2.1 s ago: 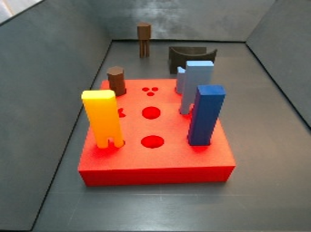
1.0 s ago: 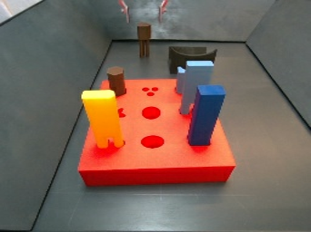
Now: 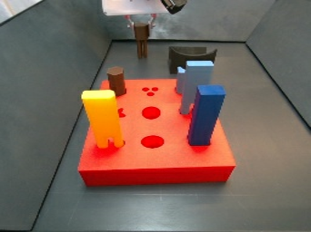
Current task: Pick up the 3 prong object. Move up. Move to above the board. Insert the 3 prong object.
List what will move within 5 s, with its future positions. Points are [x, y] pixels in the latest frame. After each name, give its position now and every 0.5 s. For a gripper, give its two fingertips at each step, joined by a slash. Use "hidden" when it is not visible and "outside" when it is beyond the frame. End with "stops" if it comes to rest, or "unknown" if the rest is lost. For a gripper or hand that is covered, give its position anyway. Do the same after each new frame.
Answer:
brown 3 prong object: [142, 39] [141, 40] [141, 35] [141, 21] [144, 6] hidden hidden hidden hidden hidden hidden
gripper: [149, 36]/[137, 37] [149, 37]/[137, 38] [149, 33]/[137, 33] [149, 17]/[137, 18] outside/[138, 1] outside outside outside outside outside outside

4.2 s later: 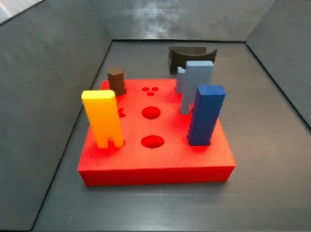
brown 3 prong object: hidden hidden hidden [153, 6] [146, 34] [145, 44] [145, 53] [147, 66] [152, 66] stops
gripper: outside outside outside outside [156, 30]/[137, 33] [155, 37]/[137, 40] [155, 55]/[139, 60] [156, 60]/[140, 65] [159, 61]/[144, 66] [166, 59]/[151, 65] [157, 58]/[146, 65]

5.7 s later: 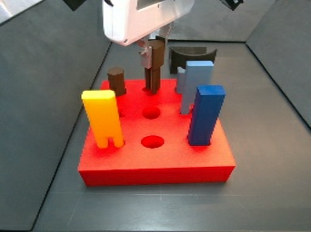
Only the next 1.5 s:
brown 3 prong object: [154, 65] [153, 68] [150, 66] [143, 67]
gripper: [160, 58]/[150, 66] [159, 62]/[148, 69] [151, 60]/[140, 68] [158, 60]/[146, 67]

